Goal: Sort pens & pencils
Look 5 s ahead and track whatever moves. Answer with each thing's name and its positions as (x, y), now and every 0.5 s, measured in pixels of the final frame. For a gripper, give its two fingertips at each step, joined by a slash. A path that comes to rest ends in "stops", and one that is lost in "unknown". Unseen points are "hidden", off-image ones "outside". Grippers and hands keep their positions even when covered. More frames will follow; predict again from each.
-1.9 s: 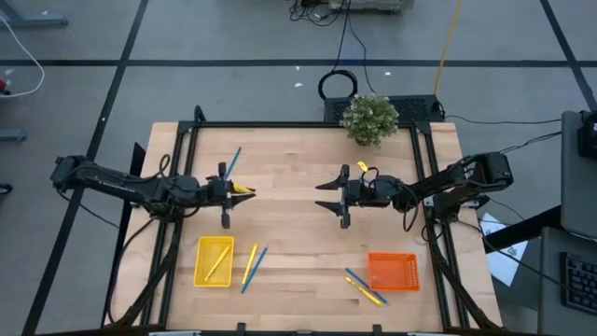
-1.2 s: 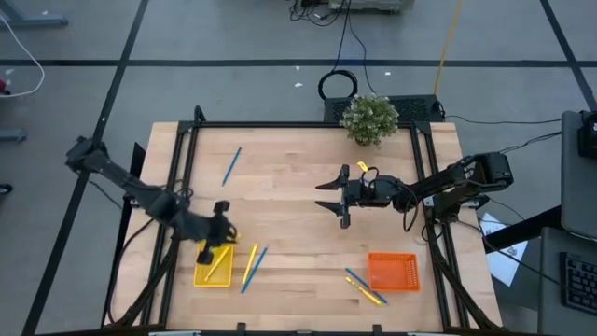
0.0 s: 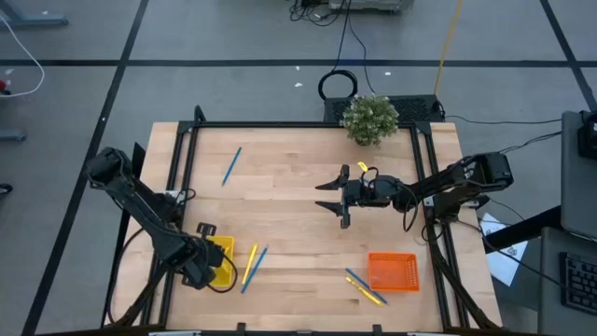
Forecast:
robot's left gripper: (211, 252)/(209, 259) (221, 253)/(218, 263) (253, 215)/(252, 225) (260, 197)/(260, 207) (260, 191)/(260, 201) (260, 192)/(260, 202) (260, 193)/(260, 203) (263, 199)/(265, 208) (266, 226)/(269, 234) (256, 250)/(260, 258) (257, 245)/(261, 252)
robot's right gripper: (315, 201)/(315, 188) (315, 201)/(315, 188) (315, 201)/(315, 189) (315, 202)/(315, 189) (315, 201)/(315, 187) (315, 191)/(318, 179) (337, 191)/(343, 182) (327, 198)/(330, 187) stops

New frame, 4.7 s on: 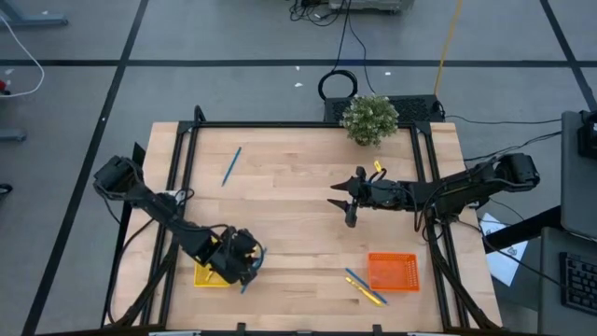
yellow pen: hidden (219, 261) (219, 261) (219, 261) (219, 261) (215, 260) (200, 257) stops
yellow pen: (250, 263) (250, 263) hidden hidden (243, 260) hidden hidden (263, 197) (271, 192) (268, 194) (266, 204)
yellow basket: (214, 261) (214, 261) (214, 261) (214, 261) (214, 261) (211, 260) (199, 257) stops
robot's left gripper: (255, 251)/(259, 259) (256, 244)/(260, 251) (254, 244)/(258, 252) (251, 245)/(256, 253) (250, 243)/(255, 250) (253, 246)/(254, 248) (261, 236)/(262, 238) (271, 198)/(272, 200) (283, 192)/(283, 194) (281, 194)/(281, 196) (280, 207)/(280, 209)
robot's right gripper: (328, 199)/(331, 187) (328, 199)/(331, 187) (327, 198)/(330, 187) (327, 198)/(330, 187) (327, 198)/(330, 187) (327, 198)/(331, 187) (327, 198)/(330, 187) (327, 198)/(330, 187) (322, 206)/(323, 193) (316, 210)/(316, 197) (316, 210)/(316, 196)

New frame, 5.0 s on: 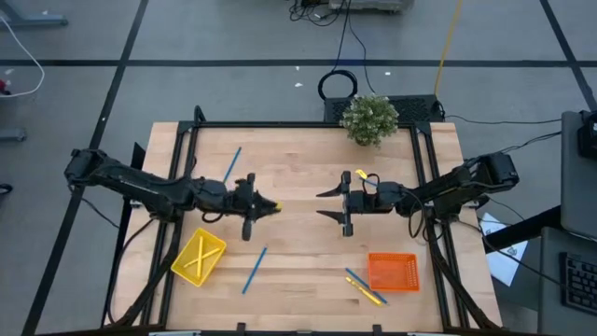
yellow pen: (266, 204) (227, 231) (209, 253) (205, 258) (207, 261) hidden hidden hidden (211, 264) stops
robot's left gripper: (280, 207)/(280, 209) (240, 229)/(240, 231) (217, 246)/(218, 248) (210, 249)/(214, 255) (199, 258)/(203, 265) (193, 270)/(193, 270) (200, 277)/(200, 278) (213, 278)/(213, 278) (222, 273)/(222, 273) (222, 256)/(222, 256) (249, 198)/(249, 198)

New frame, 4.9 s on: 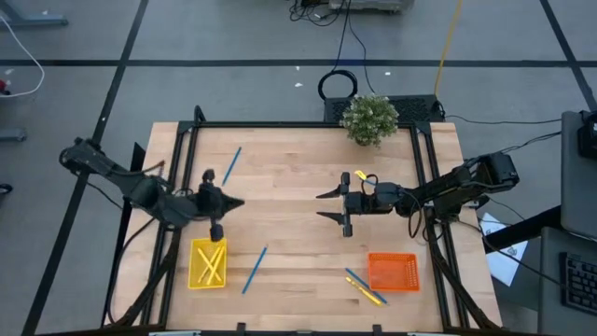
robot's left gripper: (244, 202)/(245, 202) (263, 198)/(263, 200) (266, 204)/(266, 209) (263, 191)/(265, 203) (254, 186)/(254, 198) (245, 189)/(244, 200) (245, 187)/(245, 199) stops
robot's right gripper: (316, 211)/(316, 198) (316, 211)/(316, 198) (316, 211)/(316, 197) (316, 211)/(316, 197) (316, 211)/(316, 198) (316, 211)/(316, 198) (318, 204)/(319, 191) (329, 233)/(329, 219) (348, 280)/(347, 267) (350, 305)/(352, 291) (357, 309)/(361, 296)

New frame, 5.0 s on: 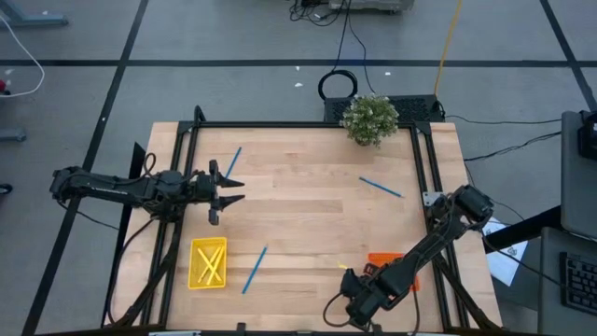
robot's right gripper: (357, 309)/(361, 296) (353, 299)/(358, 287) (356, 296)/(362, 285) (359, 299)/(364, 287) (360, 300)/(365, 289) (362, 295)/(362, 294) (357, 297)/(357, 297) (349, 290)/(349, 290) (334, 274)/(334, 274) (323, 251)/(323, 251) (330, 238)/(330, 238)

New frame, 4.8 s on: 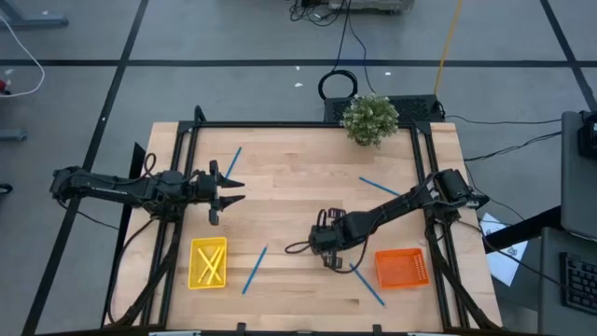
robot's left gripper: (245, 185)/(245, 196) (245, 185)/(245, 196) (245, 185)/(245, 196) (245, 185)/(245, 196) (245, 185)/(245, 196) (245, 185)/(245, 196) (245, 185)/(245, 196) (245, 183)/(246, 194) (263, 180)/(264, 190) (269, 180)/(270, 191) (284, 192)/(284, 203)
robot's right gripper: (328, 240)/(328, 239) (330, 240)/(331, 239) (337, 246)/(338, 236) (336, 245)/(336, 237) (345, 242)/(346, 241) (342, 242)/(342, 241) (325, 237)/(325, 236) (291, 206)/(292, 205) (286, 195)/(286, 194) (286, 196)/(286, 195) (286, 203)/(286, 202)

